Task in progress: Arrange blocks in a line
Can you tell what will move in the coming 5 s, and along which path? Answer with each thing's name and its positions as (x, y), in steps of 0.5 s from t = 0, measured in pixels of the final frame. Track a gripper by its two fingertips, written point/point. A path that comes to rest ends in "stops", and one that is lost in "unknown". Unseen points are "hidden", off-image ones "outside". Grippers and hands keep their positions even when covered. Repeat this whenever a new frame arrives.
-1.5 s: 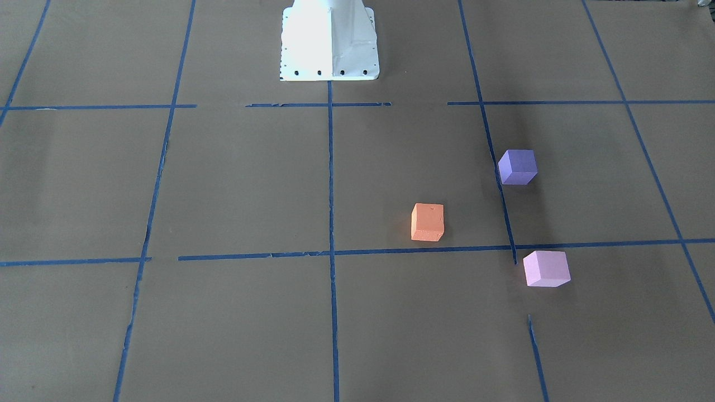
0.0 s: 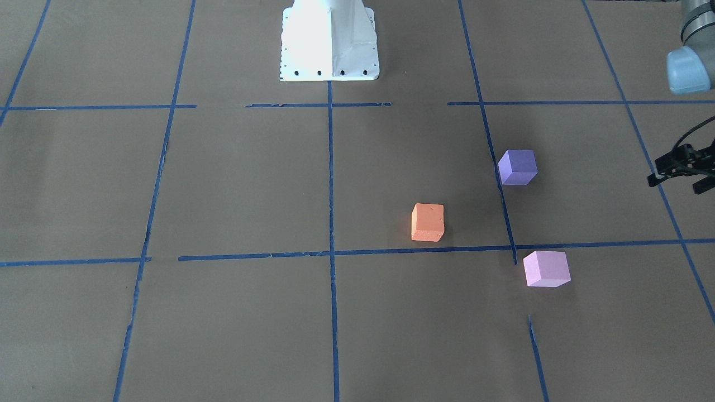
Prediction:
orange block: (427, 222) (427, 222) (427, 222) (427, 222) (427, 222) (427, 222) (427, 222) (426, 223) (448, 224) (497, 225) (528, 223)
robot's left gripper: (692, 190)/(650, 183) (532, 205)/(490, 197) (481, 202)/(438, 198) (465, 203)/(423, 200) (453, 213)/(413, 210) (451, 216)/(412, 214) (446, 222)/(407, 220) (442, 223)/(404, 220) (431, 224)/(408, 222) (476, 224)/(450, 224) (563, 216)/(537, 215)

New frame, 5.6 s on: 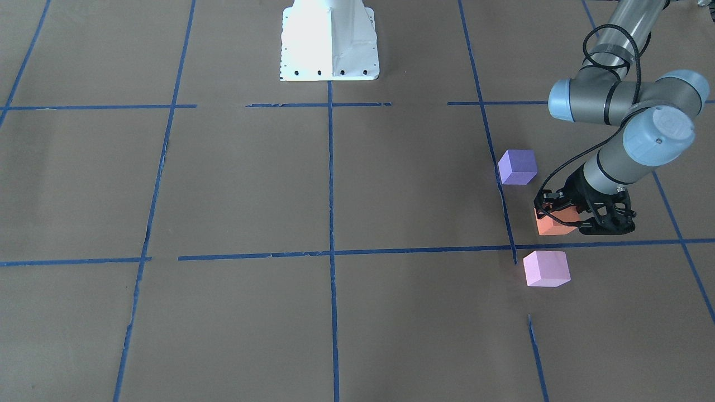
orange block: (555, 217) (546, 216) (536, 215) (531, 215) stops
robot's left gripper: (561, 216)/(538, 215) (541, 214)/(518, 214) (537, 213)/(515, 213) (535, 213)/(513, 214) (535, 214)/(513, 214) (542, 213)/(509, 213) (545, 211)/(508, 210) (571, 202)/(531, 201) (605, 203)/(561, 199) outside/(666, 200) outside

